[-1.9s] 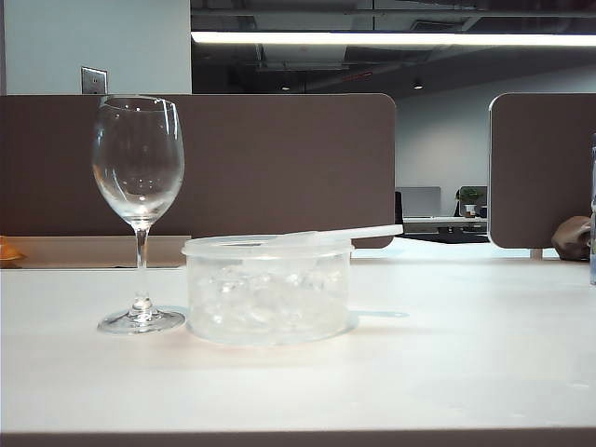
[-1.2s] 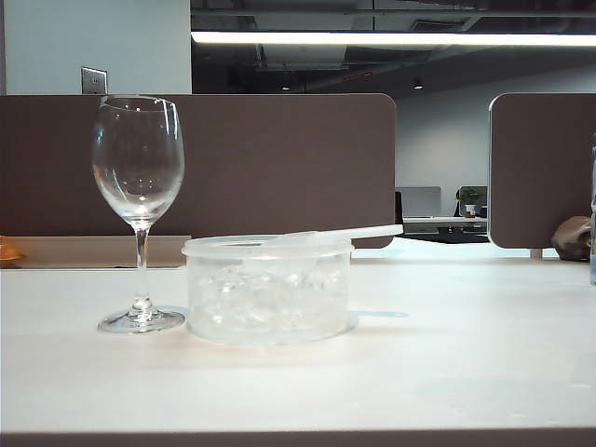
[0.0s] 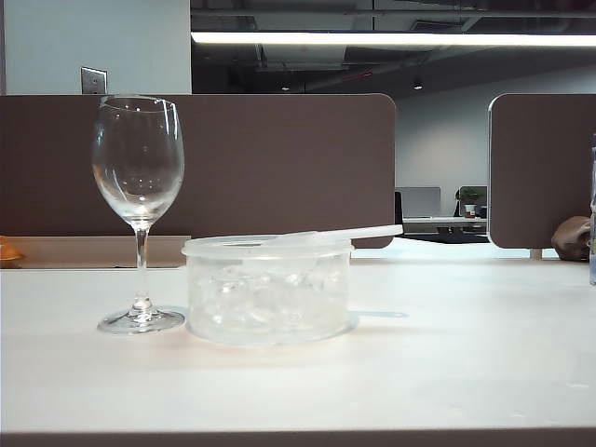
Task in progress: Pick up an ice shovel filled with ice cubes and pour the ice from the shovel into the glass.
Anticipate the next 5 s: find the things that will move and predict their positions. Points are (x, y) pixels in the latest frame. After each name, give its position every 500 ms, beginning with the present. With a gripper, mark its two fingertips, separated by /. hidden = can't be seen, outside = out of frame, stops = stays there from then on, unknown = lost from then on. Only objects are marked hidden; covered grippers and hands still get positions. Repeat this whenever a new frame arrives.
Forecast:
robot's right gripper: outside outside outside outside outside outside (570, 21)/(583, 27) (417, 147)/(430, 159) (391, 190)/(411, 244) (392, 194)/(412, 248) (365, 196)/(380, 243)

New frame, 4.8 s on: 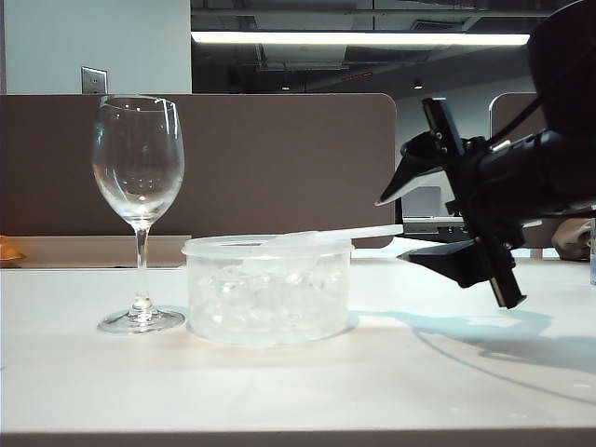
translucent plastic ice shovel: (307, 246) (305, 245) (304, 236) (302, 185) (297, 99) (270, 64) (239, 56) (225, 58) (224, 57) (219, 52) (255, 55)
clear ice cube: (257, 262) (254, 262) (252, 254) (251, 200) (247, 109) (214, 78) (174, 135) (148, 193) (138, 198) (139, 200) (144, 198)
clear ice cube: (284, 261) (281, 261) (279, 252) (277, 199) (272, 111) (243, 78) (207, 74) (191, 79) (181, 82) (143, 129) (129, 185)
robot's right gripper: (378, 201)/(397, 254) (365, 208)/(374, 236) (366, 218)/(368, 226) (368, 164)/(368, 172) (371, 77)/(371, 86) (337, 44)/(338, 53) (303, 24)/(304, 34) (292, 23)/(293, 33) (286, 26)/(289, 35) (277, 12)/(280, 21) outside/(288, 7)

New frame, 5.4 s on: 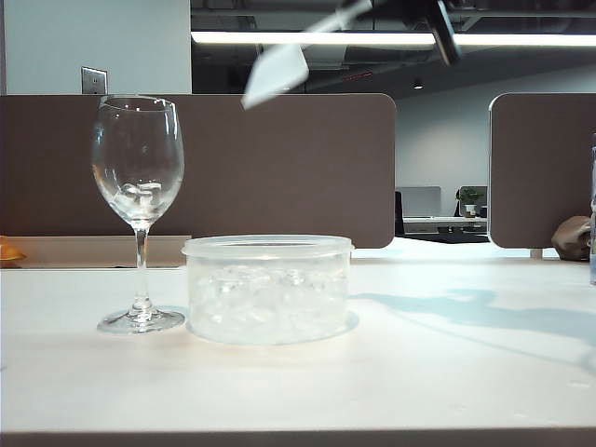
translucent plastic ice shovel: (293, 57) (308, 169) (309, 222) (310, 231) (312, 240) (314, 247) stops
robot's right gripper: (341, 17)/(345, 26) (352, 124)/(356, 132) (352, 179)/(356, 186) (343, 168)/(369, 212) (418, 198)/(464, 232) (513, 176)/(518, 178) (558, 188)/(562, 189) outside outside outside outside

